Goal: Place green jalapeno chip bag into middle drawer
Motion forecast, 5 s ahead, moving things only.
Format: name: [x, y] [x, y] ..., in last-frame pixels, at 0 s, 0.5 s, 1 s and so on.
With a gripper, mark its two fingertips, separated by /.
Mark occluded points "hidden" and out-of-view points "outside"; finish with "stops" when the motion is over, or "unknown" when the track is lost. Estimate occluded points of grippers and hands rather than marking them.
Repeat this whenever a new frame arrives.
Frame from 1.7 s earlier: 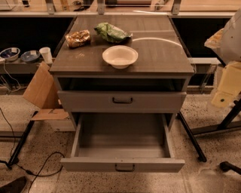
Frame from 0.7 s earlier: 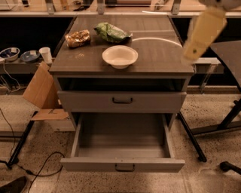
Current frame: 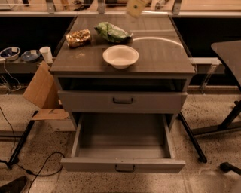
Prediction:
robot gripper: [130, 20]/[137, 16] [125, 9]/[136, 5] [103, 9]/[123, 5] [77, 15]/[109, 9] [58, 22]/[102, 14] [67, 26]/[111, 15] [71, 28]/[115, 17] [73, 29]/[117, 18] [79, 31]/[122, 20] [84, 32]/[126, 22] [87, 34]/[128, 24]

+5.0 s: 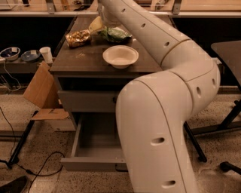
green jalapeno chip bag: [112, 33] [112, 33] [112, 33] [110, 32] [108, 31] [109, 28] [115, 20] [122, 12] [128, 8] [132, 12] [137, 20]
robot gripper: [87, 34]/[128, 24] [88, 35]/[128, 26] [88, 37]/[129, 28] [96, 39]/[121, 32] [103, 38]/[114, 34] [108, 34]/[115, 31] [114, 25]/[121, 23] [121, 17]/[128, 15] [128, 14]/[135, 12] [132, 20]/[140, 18] [138, 29]/[146, 27]

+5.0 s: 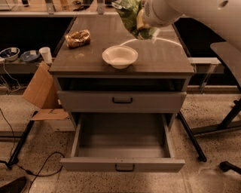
green jalapeno chip bag: [137, 20] [138, 35] [137, 53] [131, 74] [124, 94] [119, 107] [115, 107] [109, 109] [100, 118] [90, 126] [86, 133]
robot gripper: [138, 29]/[146, 27] [142, 45]/[149, 42] [141, 63]/[149, 61] [137, 83]/[144, 80] [131, 102]/[137, 99] [127, 113]/[133, 110] [123, 113]/[129, 110] [116, 114]/[122, 111] [106, 123]/[112, 120] [95, 131]/[102, 129] [89, 137]/[97, 135]

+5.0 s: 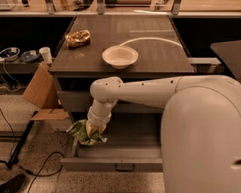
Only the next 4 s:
green jalapeno chip bag: [86, 133] [89, 138] [94, 138] [99, 137] [100, 136] [101, 135] [103, 136] [104, 139] [102, 146]
robot gripper: [89, 137]/[97, 135] [92, 142]/[100, 141] [96, 143]/[104, 143] [101, 141]/[109, 144] [101, 140]/[109, 142] [102, 139]/[110, 143] [103, 139]/[111, 144] [101, 136]/[115, 145] [94, 128]/[124, 148]

